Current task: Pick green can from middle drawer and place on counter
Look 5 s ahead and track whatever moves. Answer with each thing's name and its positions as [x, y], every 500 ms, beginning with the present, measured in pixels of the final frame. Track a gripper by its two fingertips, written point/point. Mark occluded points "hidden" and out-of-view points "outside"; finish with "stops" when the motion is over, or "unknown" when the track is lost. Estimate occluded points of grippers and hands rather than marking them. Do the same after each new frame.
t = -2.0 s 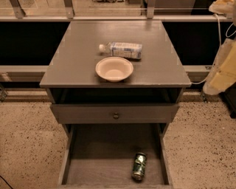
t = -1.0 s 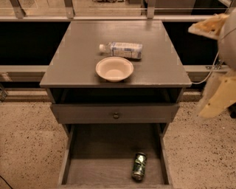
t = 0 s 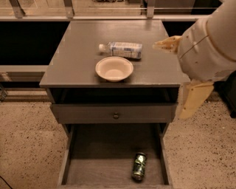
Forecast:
robot gripper with yellow fingers: [153, 46]/[179, 118] [147, 58]/[173, 126] [141, 69]/[167, 134] [125, 89]/[156, 142] [118, 116]/[154, 154] [114, 127]/[155, 157] [112, 144]/[157, 157] [114, 145]/[159, 157] [116, 151]/[159, 162] [116, 154]/[156, 166] [117, 155]/[155, 168]

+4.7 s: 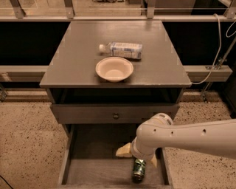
green can: [139, 167] [139, 167] [139, 167] [140, 167] [140, 167] [140, 168] [138, 163] [138, 154] [143, 144] [155, 138] [158, 134]
robot gripper with yellow fingers: [116, 155]/[156, 167] [118, 155]/[155, 168] [119, 155]/[155, 169] [122, 156]/[154, 170] [126, 160]/[152, 171] [131, 164]/[150, 172] [131, 160]/[146, 167] [131, 151]/[144, 159] [135, 141]/[148, 150] [148, 134]/[158, 142] [150, 130]/[159, 137]

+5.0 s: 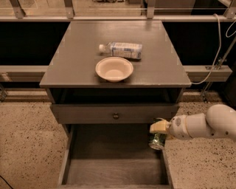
green can: [158, 134] [156, 124] [156, 116] [159, 106] [168, 92] [167, 72] [165, 56] [164, 48] [164, 52] [164, 55] [162, 55]
robot gripper with yellow fingers: [150, 130]/[159, 137] [146, 121]/[154, 125] [146, 114]/[152, 115] [149, 107]/[154, 104] [157, 94]/[163, 85] [157, 78]/[163, 66] [157, 63]/[162, 50] [156, 54]/[162, 43] [156, 55]/[162, 47] [155, 56]/[161, 50] [153, 58]/[159, 50]

